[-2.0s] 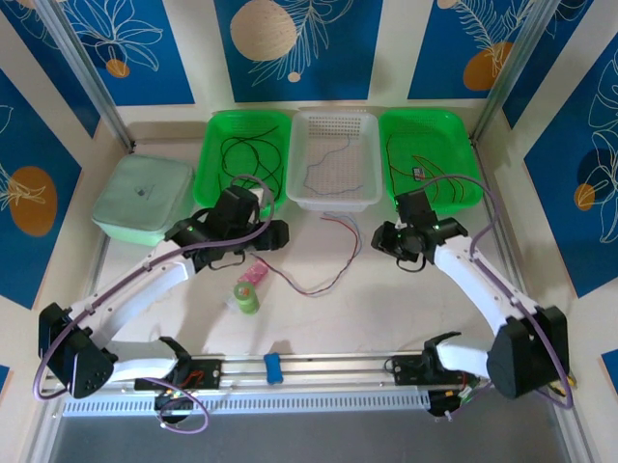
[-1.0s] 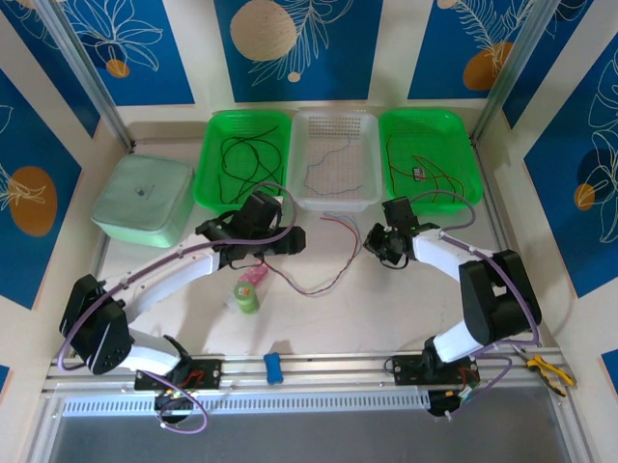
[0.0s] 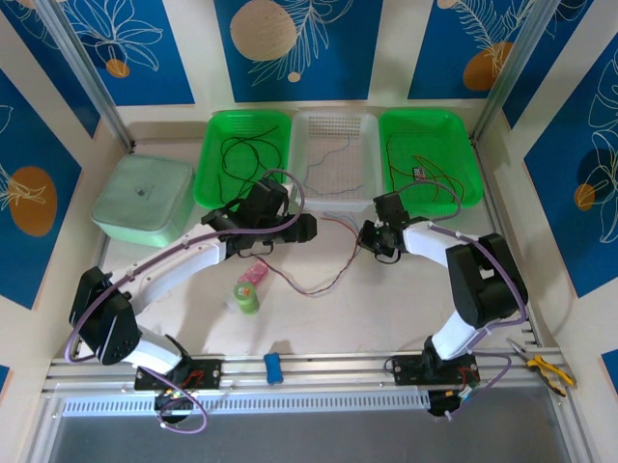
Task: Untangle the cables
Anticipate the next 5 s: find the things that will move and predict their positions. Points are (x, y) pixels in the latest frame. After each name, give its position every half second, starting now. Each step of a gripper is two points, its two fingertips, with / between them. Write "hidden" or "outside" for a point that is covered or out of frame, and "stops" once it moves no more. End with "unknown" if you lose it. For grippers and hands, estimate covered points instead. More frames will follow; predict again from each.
blue cable: (332, 267) (332, 267) (334, 266) (335, 266) (333, 266) (328, 267) (324, 268) stops
robot's left gripper: (292, 230)/(313, 229) (292, 230)/(313, 229) (292, 231)/(314, 230) (296, 234)/(318, 233) (315, 235)/(334, 234) (331, 224)/(350, 221) (344, 220)/(354, 218) (349, 219)/(350, 219) stops
robot's right gripper: (362, 242)/(365, 243) (360, 243)/(364, 245) (361, 243)/(364, 244) (367, 244)/(367, 244) (368, 245)/(369, 245) (360, 241)/(360, 241) (351, 242)/(352, 242) (354, 237)/(365, 236) (376, 227)/(384, 235) (348, 233)/(356, 240) (330, 231)/(335, 236)

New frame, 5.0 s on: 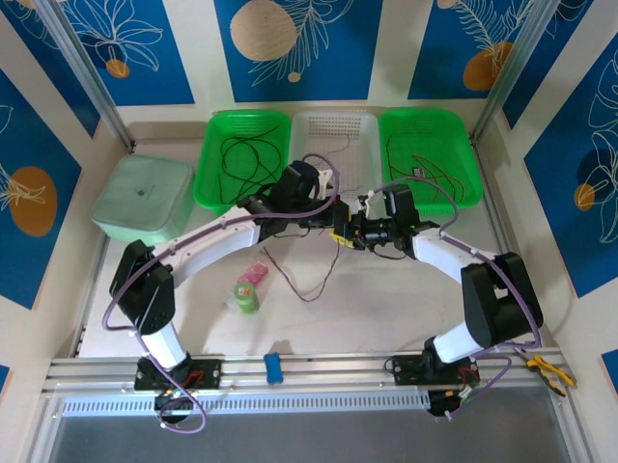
red cable: (318, 272) (318, 264) (361, 230) (379, 201) (383, 189) (405, 191) (437, 197) (469, 204) (478, 186) (470, 146) (456, 113)
blue cable: (320, 266) (320, 258) (350, 224) (338, 200) (306, 195) (277, 200) (245, 205) (213, 210) (200, 201) (201, 181) (203, 162)
robot's left gripper: (350, 216)/(350, 216) (350, 212)/(351, 212) (345, 191)/(345, 191) (309, 166)/(309, 166) (256, 171)/(257, 171) (221, 175)/(221, 175) (185, 178)/(186, 178) (175, 176)/(175, 176) (174, 159)/(175, 158) (173, 143)/(174, 143) (171, 122)/(172, 121)
robot's right gripper: (330, 231)/(335, 236) (335, 226)/(335, 227) (377, 203)/(377, 203) (428, 175)/(428, 175) (452, 173)/(453, 173) (483, 167)/(483, 167) (513, 175)/(513, 176) (521, 178)/(521, 178) (519, 170)/(519, 170) (514, 114)/(514, 114) (514, 48)/(514, 48)

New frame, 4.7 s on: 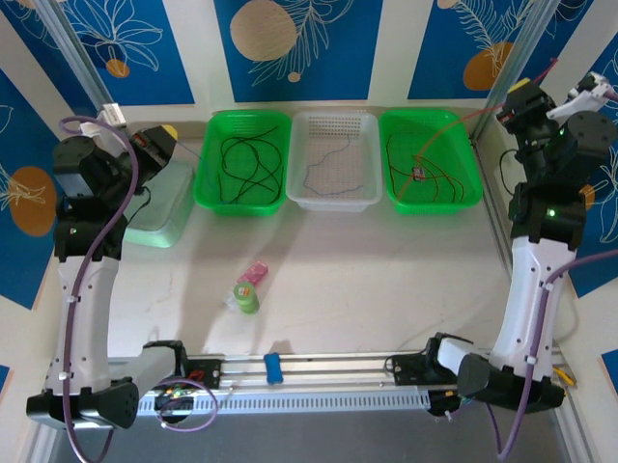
red cable: (463, 121) (451, 107) (433, 130) (422, 169) (423, 190) (424, 191) (423, 186) (422, 179) stops
blue cable: (203, 170) (203, 157) (206, 152) (215, 145) (236, 125) (267, 99) (295, 92) (319, 112) (336, 143) (331, 177) (330, 181)
robot's left gripper: (172, 130)/(172, 130) (170, 115)/(170, 114) (174, 108)/(174, 108) (182, 109)/(183, 109) (210, 81)/(210, 81) (247, 40)/(248, 40) (277, 6)/(277, 6) (301, 28)/(301, 28) (335, 112)/(336, 112) (331, 165)/(332, 165) (326, 173)/(328, 173)
robot's right gripper: (524, 84)/(525, 84) (503, 44)/(503, 44) (490, 77)/(490, 77) (457, 143)/(457, 143) (440, 178)/(447, 186) (446, 155)/(464, 175) (437, 157)/(456, 179) (439, 145)/(459, 168) (433, 164)/(454, 187) (439, 163)/(460, 186) (439, 165)/(460, 188)

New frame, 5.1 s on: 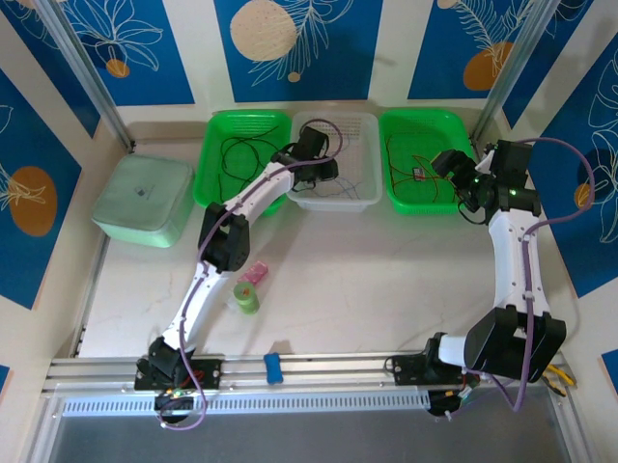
robot's left gripper: (322, 174)/(332, 172) (315, 169)/(335, 166) (310, 132)/(337, 127) (304, 139)/(331, 133) (306, 166)/(331, 159) (335, 168)/(354, 160) (353, 153)/(369, 146) (332, 165)/(352, 154) (319, 166)/(343, 156) (309, 170)/(336, 161) (285, 173)/(316, 168)
robot's right gripper: (439, 165)/(460, 188) (440, 165)/(462, 188) (441, 170)/(463, 192) (440, 172)/(462, 195) (447, 176)/(469, 199) (451, 174)/(472, 198) (452, 174)/(472, 197) stops

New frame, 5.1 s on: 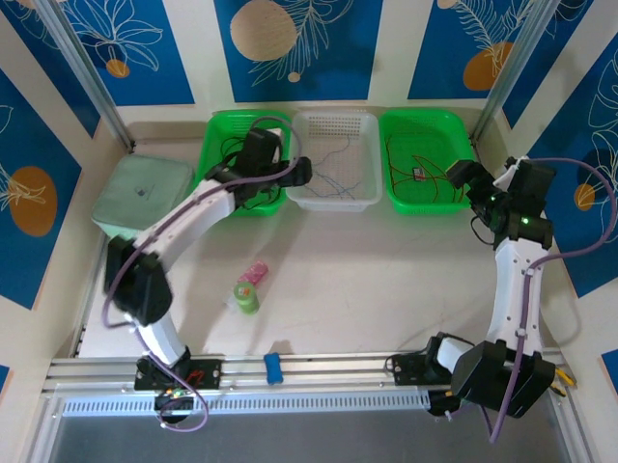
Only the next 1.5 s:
robot's left gripper: (271, 172)/(304, 169) (179, 216)/(218, 214) (165, 240)/(204, 238) (180, 235)/(215, 237)
robot's right gripper: (455, 172)/(477, 198) (404, 200)/(436, 208) (401, 225)/(433, 230) (404, 219)/(435, 224)

